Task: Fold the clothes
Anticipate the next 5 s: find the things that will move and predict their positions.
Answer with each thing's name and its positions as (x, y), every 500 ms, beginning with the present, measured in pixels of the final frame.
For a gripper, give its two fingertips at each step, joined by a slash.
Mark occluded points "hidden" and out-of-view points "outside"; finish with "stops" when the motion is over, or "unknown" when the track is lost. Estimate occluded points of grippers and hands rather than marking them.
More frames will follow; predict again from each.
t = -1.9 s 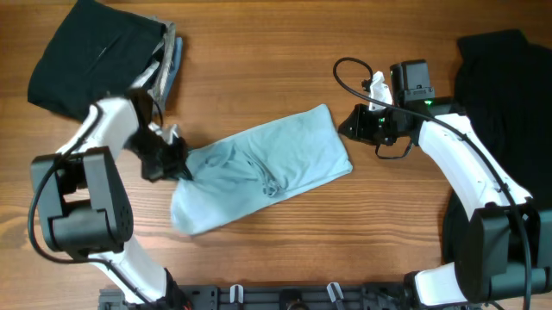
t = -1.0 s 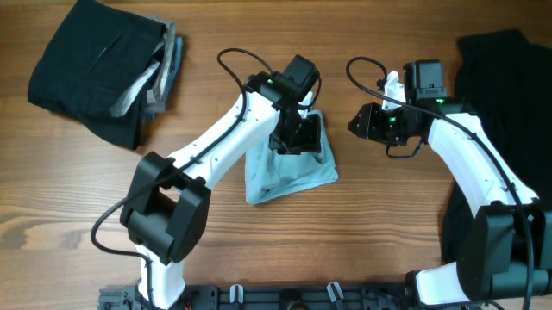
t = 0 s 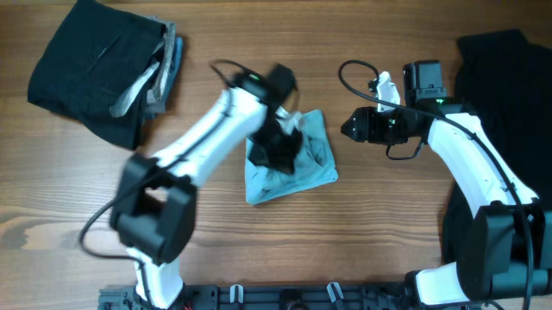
light blue shirt: (289, 158) (289, 158) (289, 160) (288, 161) (296, 158) (300, 156) (300, 156) (300, 156) (298, 156) (281, 154) (281, 154)
robot's left gripper: (292, 172)/(293, 172) (274, 159)/(274, 159) (282, 174)/(282, 174) (224, 129)/(236, 126) (237, 144)/(254, 142) (246, 155)/(263, 154) (248, 152)/(266, 151) (245, 141)/(271, 140) (255, 149)/(255, 149) (232, 148)/(251, 141) (229, 136)/(254, 128)
robot's right gripper: (341, 129)/(357, 131) (332, 125)/(349, 127) (329, 135)/(345, 135) (304, 171)/(312, 167) (352, 146)/(355, 146) (321, 131)/(342, 125) (313, 100)/(313, 100) (337, 150)/(356, 148) (354, 165)/(371, 167) (304, 128)/(325, 118) (321, 137)/(321, 137)

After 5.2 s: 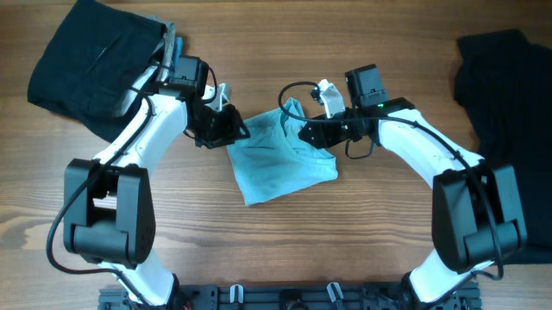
light blue shirt: (281, 154) (281, 154) (281, 154) (279, 153) (269, 145) (260, 138) (254, 133) (256, 140) (260, 153) (261, 153) (260, 147)
robot's left gripper: (235, 139)/(249, 135) (253, 166)/(269, 164) (218, 166)/(219, 166) (255, 171)/(260, 170) (221, 154)/(221, 154) (192, 144)/(216, 134) (232, 160)/(235, 158) (278, 129)/(281, 128) (251, 143)/(273, 135) (191, 171)/(219, 145) (243, 164)/(259, 146)
robot's right gripper: (300, 136)/(311, 131) (326, 145)/(328, 145) (330, 131)/(341, 130) (340, 126)/(353, 126) (323, 117)/(335, 114) (291, 129)/(305, 123) (287, 124)/(289, 124) (331, 107)/(335, 106) (339, 113)/(341, 112) (292, 125)/(294, 124) (286, 147)/(287, 147)

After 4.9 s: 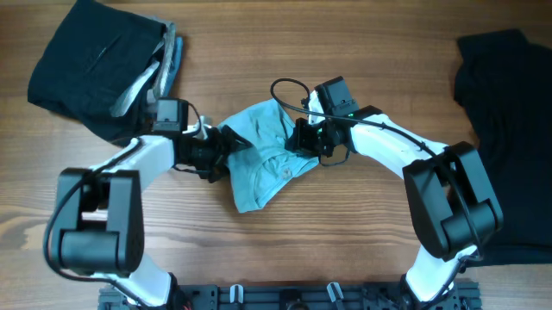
light blue shirt: (262, 153) (252, 120) (217, 88) (107, 64) stops
robot's left gripper: (234, 168)/(250, 147) (259, 158)/(260, 158) (206, 46)/(207, 46) (97, 89)/(118, 62) (107, 100)/(164, 106) (99, 130)/(161, 138) (97, 131)/(160, 138) (97, 131)/(160, 138) (107, 146)/(168, 156) (152, 166)/(194, 171) (139, 154)/(187, 163)
robot's right gripper: (286, 146)/(287, 147) (288, 154)/(289, 154) (338, 110)/(340, 111) (339, 115)/(340, 116) (368, 113)/(395, 103) (372, 125)/(416, 108) (357, 179)/(401, 156) stops

